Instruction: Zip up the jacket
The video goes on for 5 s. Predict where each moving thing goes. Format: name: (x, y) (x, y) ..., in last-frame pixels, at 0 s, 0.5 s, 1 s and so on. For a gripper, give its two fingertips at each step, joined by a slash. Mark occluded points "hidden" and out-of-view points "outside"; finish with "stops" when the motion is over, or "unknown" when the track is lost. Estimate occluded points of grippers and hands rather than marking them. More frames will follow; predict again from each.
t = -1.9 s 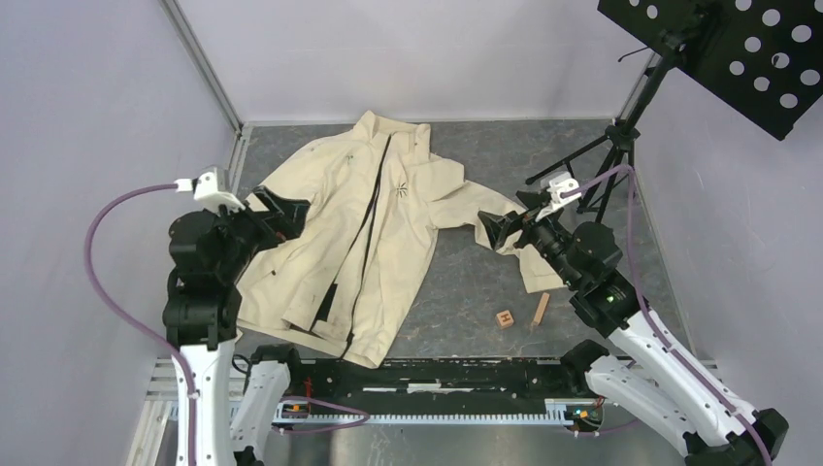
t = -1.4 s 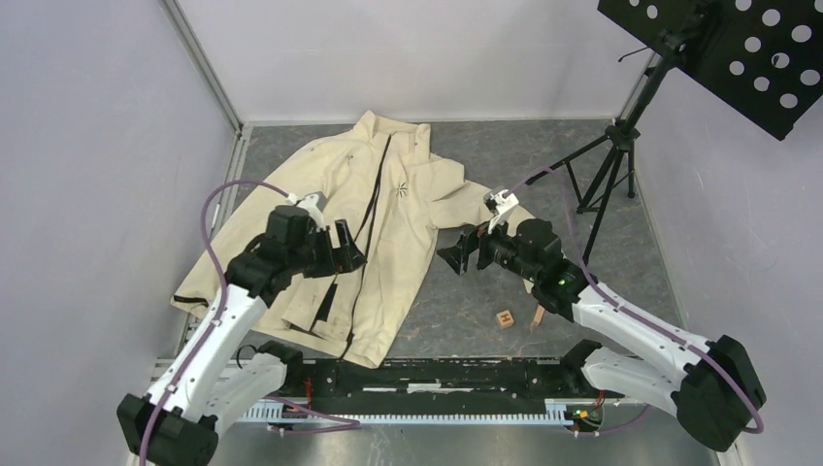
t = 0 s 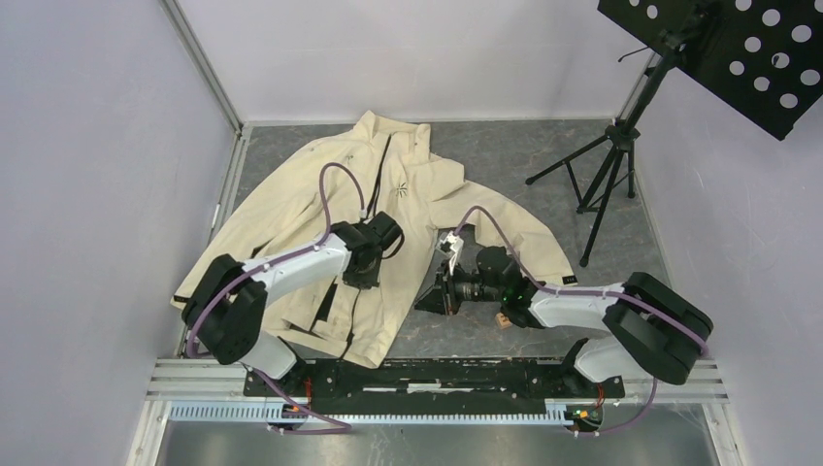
robot's left gripper: (361, 284)/(361, 284) (353, 275)/(368, 276) (352, 288)/(356, 289) (366, 280)/(366, 280) (376, 276)/(376, 276) (386, 275)/(386, 275) stops
robot's right gripper: (415, 305)/(416, 304) (397, 311)/(399, 307) (396, 310)/(397, 306) (393, 312)/(396, 306) (385, 311)/(387, 304) (359, 315)/(360, 312) (385, 313)/(388, 302) (388, 318)/(391, 305) (382, 315)/(386, 304) (378, 311)/(380, 306) (377, 307)/(377, 307)

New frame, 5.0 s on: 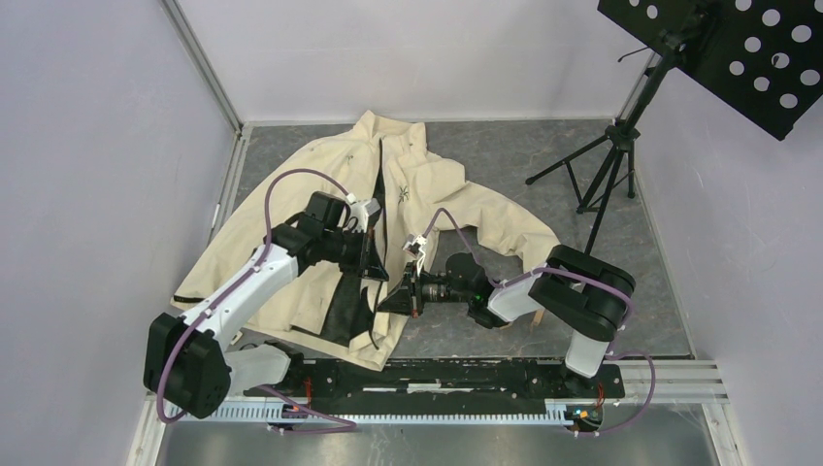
robot's left gripper: (387, 277)/(388, 277) (379, 292)/(389, 290) (387, 294)/(387, 294) (385, 289)/(385, 289) (383, 290)/(386, 289) (382, 299)/(382, 299) stops
robot's right gripper: (377, 307)/(377, 307) (377, 307)/(377, 307) (378, 309)/(380, 306) (382, 323)/(387, 314) (376, 316)/(376, 316) (377, 311)/(377, 311) (375, 315)/(378, 307) (380, 307)/(392, 296) (372, 305)/(387, 295) (367, 305)/(381, 297) (371, 311)/(379, 306)

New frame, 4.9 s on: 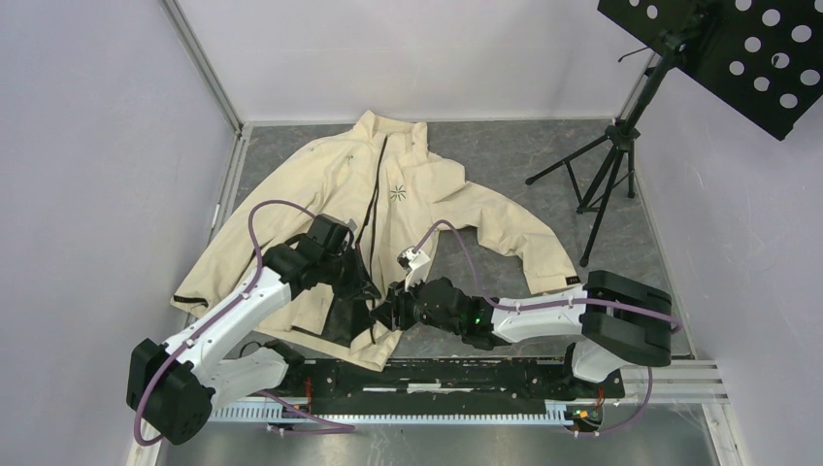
robot's left gripper: (379, 294)/(379, 294) (379, 295)/(379, 295) (380, 294)/(380, 294) (373, 296)/(386, 292) (339, 285)/(373, 277) (315, 299)/(349, 297) (315, 300)/(336, 303) (311, 304)/(327, 308) (314, 309)/(325, 312) (323, 299)/(323, 299) (330, 282)/(334, 282)
robot's right gripper: (371, 311)/(380, 305) (373, 313)/(381, 305) (371, 318)/(376, 311) (370, 313)/(370, 313) (382, 325)/(382, 325) (391, 327)/(391, 327) (394, 326)/(394, 326) stops

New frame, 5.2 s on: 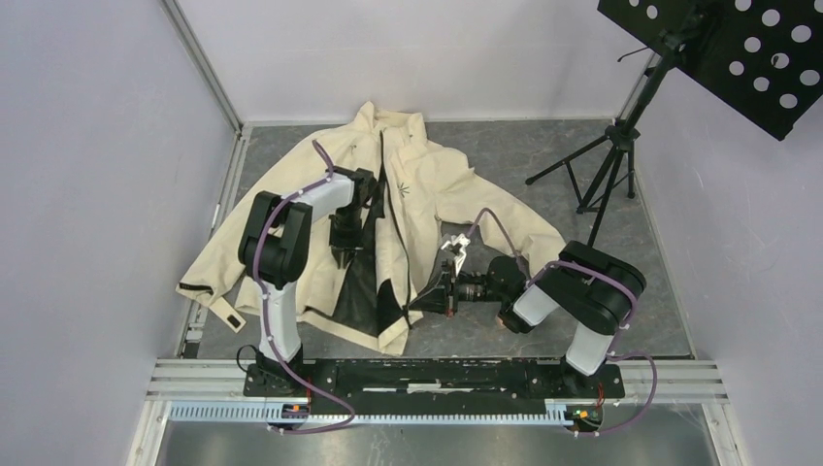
robot's left gripper: (342, 266)/(344, 266) (334, 254)/(354, 254) (328, 292)/(346, 294) (333, 296)/(349, 299) (339, 299)/(342, 300) (329, 294)/(347, 297) (330, 296)/(352, 299) (334, 302)/(344, 302) (327, 302)/(347, 303) (330, 296)/(351, 296) (341, 297)/(344, 297)

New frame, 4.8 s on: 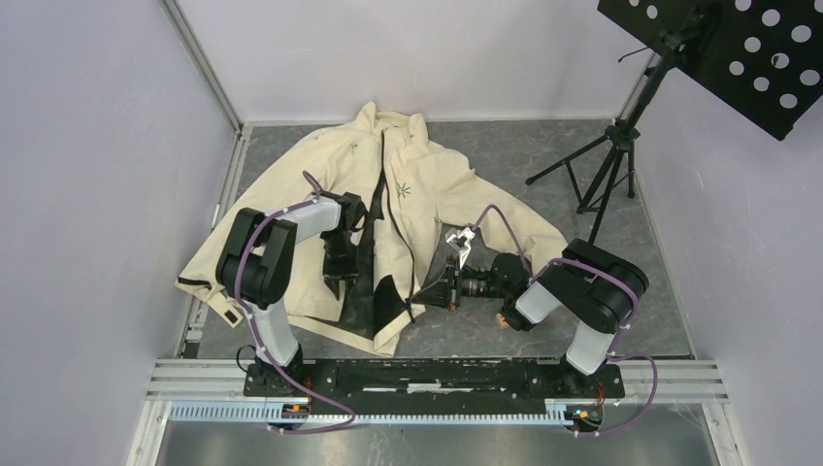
robot's left gripper: (339, 297)/(346, 297) (338, 295)/(339, 295) (338, 275)/(338, 275) (324, 274)/(324, 274) (318, 270)/(318, 270) (311, 271)/(311, 271) (299, 269)/(312, 270) (314, 283)/(337, 284) (316, 285)/(339, 286) stops
robot's right gripper: (411, 298)/(411, 298) (410, 298)/(410, 298) (411, 298)/(411, 298) (413, 295)/(413, 295) (414, 288)/(414, 288) (425, 278)/(425, 278) stops

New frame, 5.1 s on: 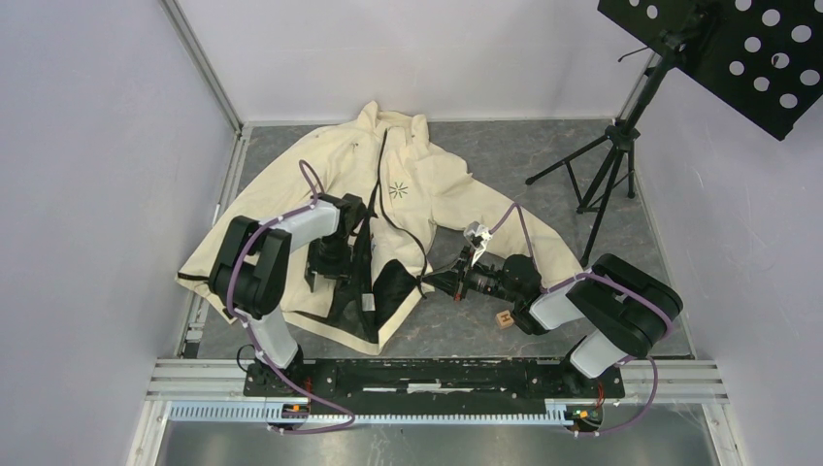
robot's left gripper: (312, 289)/(333, 291) (309, 285)/(327, 287) (315, 285)/(321, 285) (323, 277)/(323, 277) (337, 257)/(337, 257) (350, 251)/(350, 251) (355, 254)/(355, 254) stops
robot's right gripper: (422, 276)/(422, 276) (422, 275)/(422, 275) (422, 276)/(422, 276) (411, 280)/(411, 280) (399, 286)/(399, 286) (383, 287)/(383, 287) (379, 281)/(379, 281) (378, 280)/(378, 280) (378, 279)/(378, 279) (378, 276)/(378, 276) (374, 272)/(374, 272)

